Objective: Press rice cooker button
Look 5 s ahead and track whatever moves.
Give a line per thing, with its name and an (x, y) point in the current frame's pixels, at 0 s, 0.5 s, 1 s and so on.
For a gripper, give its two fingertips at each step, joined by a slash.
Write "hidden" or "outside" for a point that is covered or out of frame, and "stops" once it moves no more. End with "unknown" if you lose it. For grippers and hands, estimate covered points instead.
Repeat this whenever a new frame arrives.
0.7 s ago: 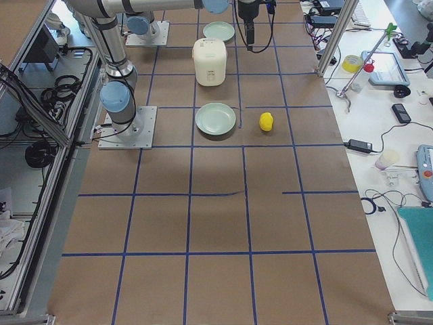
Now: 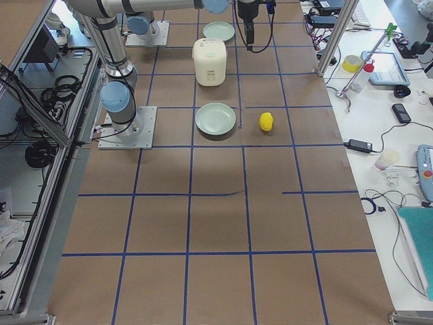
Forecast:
cream rice cooker lid: (209, 47) (209, 47) (209, 47) (209, 47) (209, 47) (209, 47) (209, 47) (209, 47) (209, 47) (209, 43) (209, 38)
black robot gripper: (250, 50)/(250, 49) (249, 50)/(249, 49) (249, 50)/(249, 49) (248, 50)/(248, 49) (245, 50)/(245, 49) (232, 51)/(232, 50) (218, 52)/(218, 51) (210, 53)/(210, 52) (209, 55)/(209, 54) (215, 54)/(215, 52) (223, 51)/(223, 50)

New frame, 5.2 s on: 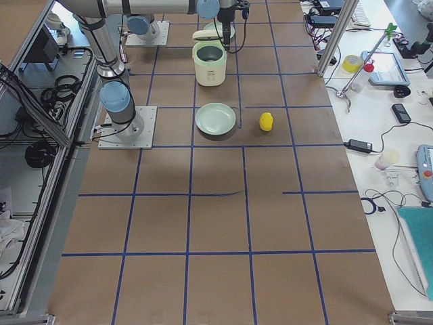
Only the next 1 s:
cream rice cooker lid: (208, 35) (208, 25) (208, 24)
black robot gripper: (227, 50)/(227, 49) (233, 49)/(233, 48) (244, 47)/(244, 45)

